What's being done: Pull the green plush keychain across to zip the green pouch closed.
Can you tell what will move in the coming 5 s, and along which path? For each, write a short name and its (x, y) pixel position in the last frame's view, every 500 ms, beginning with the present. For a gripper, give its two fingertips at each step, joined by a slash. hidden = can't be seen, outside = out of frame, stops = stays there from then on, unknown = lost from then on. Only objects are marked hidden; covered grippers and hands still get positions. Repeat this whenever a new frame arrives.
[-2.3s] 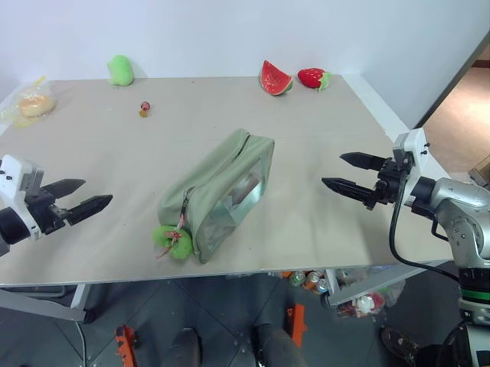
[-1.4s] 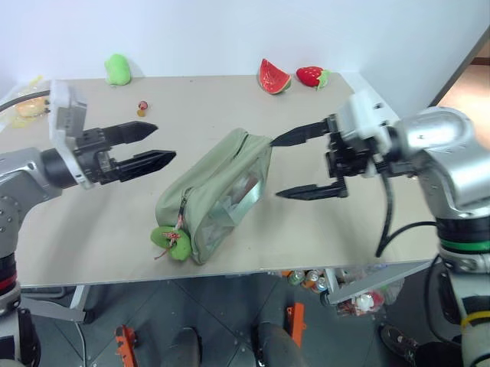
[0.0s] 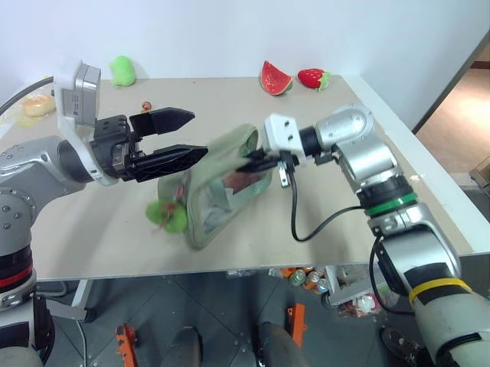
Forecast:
green pouch with clear window: (217, 186) (227, 165) (227, 167) (227, 168) (225, 169) (223, 169) stops
green plush keychain: (167, 216) (166, 178) (166, 179) (165, 180) (163, 181) (161, 181) (158, 181) (158, 180) (154, 178) (148, 176) (142, 149)
left gripper: (195, 115)/(208, 150) (183, 117)/(198, 150) (171, 122)/(188, 152) (159, 126)/(178, 154) (143, 141)/(163, 163) (124, 161)/(147, 177) (106, 180)/(131, 190) (132, 181)/(154, 191) (149, 179)/(168, 190) (156, 177)/(166, 185) (152, 152)/(154, 156)
right gripper: (242, 157)/(234, 171) (257, 124)/(247, 141) (263, 104)/(255, 126) (269, 85)/(263, 112) (283, 110)/(276, 130) (282, 132)/(276, 144) (280, 154)/(276, 158) stops

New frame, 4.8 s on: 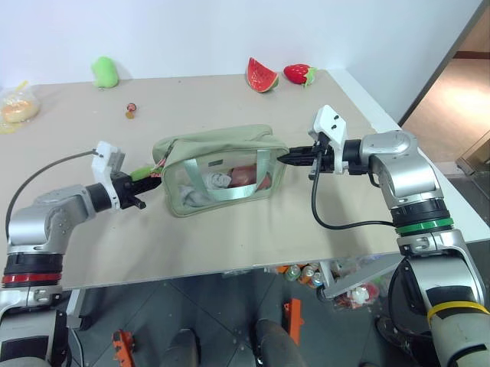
green plush keychain: (145, 175) (136, 111) (188, 126) (165, 185) (150, 180) (151, 180) (152, 177) (149, 167) (169, 135) (187, 113) (196, 122)
left gripper: (159, 177)/(162, 181) (141, 113)/(143, 119) (190, 105)/(196, 115) (171, 85)/(190, 110) (131, 104)/(150, 127) (130, 161)/(147, 178) (143, 166)/(155, 179) (147, 161)/(149, 164) (170, 126)/(173, 132) (190, 96)/(195, 109) (187, 81)/(203, 120)

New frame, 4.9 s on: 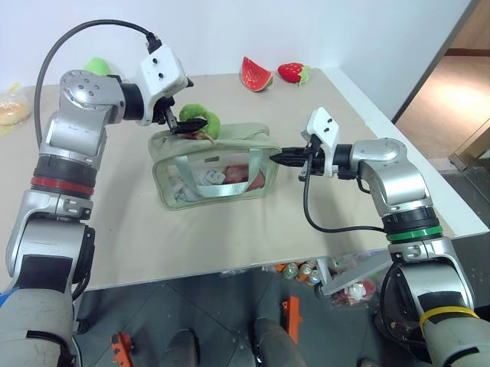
green plush keychain: (199, 123) (182, 120) (185, 129) (179, 139) (179, 139) (179, 139) hidden hidden hidden (181, 143) (181, 143)
left gripper: (194, 83)/(208, 122) (161, 73)/(181, 110) (172, 73)/(192, 108) (164, 90)/(182, 121) (146, 143)/(163, 164) (157, 159)/(169, 172) (164, 165)/(169, 170) (166, 166)/(169, 169) (167, 167)/(171, 170) (169, 170)/(172, 173) (170, 172)/(173, 175)
right gripper: (272, 154)/(269, 158) (272, 154)/(269, 158) (271, 154)/(268, 158) (270, 155)/(267, 159) (270, 155)/(267, 159) (270, 155)/(267, 159) (270, 153)/(265, 163) (284, 130)/(274, 163) (269, 76)/(248, 109) (209, 90)/(201, 128) (201, 95)/(193, 134)

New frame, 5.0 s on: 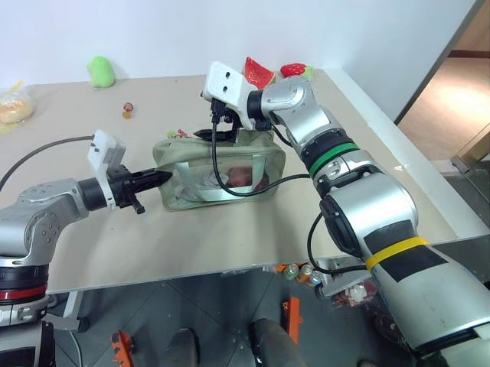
green pouch with clear window: (219, 170) (218, 174) (216, 178) (216, 179) (216, 177) (222, 170) (224, 170) (229, 168) (227, 157) stops
green plush keychain: (181, 143) (183, 149) (185, 155) (186, 153) (188, 143) (191, 113) (203, 115) (207, 104) (173, 73) (218, 65) (275, 82)
left gripper: (170, 172)/(173, 175) (169, 174)/(173, 176) (169, 175)/(172, 178) (169, 175)/(173, 178) (171, 174)/(174, 177) (172, 171)/(176, 173) (174, 169)/(178, 172) (179, 167)/(182, 170) (180, 164)/(183, 167) (179, 167)/(183, 170) (179, 172)/(183, 175)
right gripper: (201, 95)/(193, 134) (196, 116)/(191, 146) (192, 136)/(189, 159) (189, 145)/(188, 158) (188, 143)/(188, 148) (195, 114)/(194, 118) (207, 115)/(206, 120) (211, 104)/(211, 109) (183, 73)/(182, 80) (228, 66)/(227, 72) (283, 84)/(281, 90)

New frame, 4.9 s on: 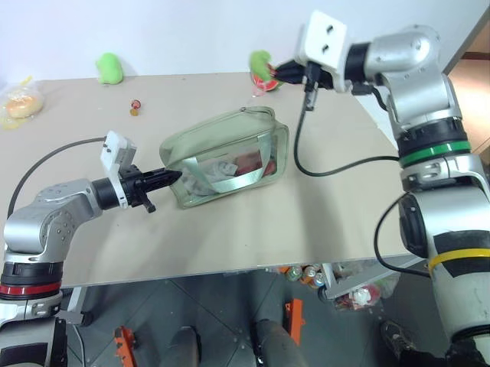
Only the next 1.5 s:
green pouch with clear window: (224, 157) (228, 165) stops
green plush keychain: (264, 67) (318, 139) (306, 160) (299, 173)
left gripper: (179, 171)/(182, 174) (180, 177)/(184, 180) (181, 171)/(185, 174) (175, 160)/(185, 166)
right gripper: (273, 70)/(272, 76) (319, 141)/(318, 145) (303, 163)/(299, 170) (299, 175)/(291, 187)

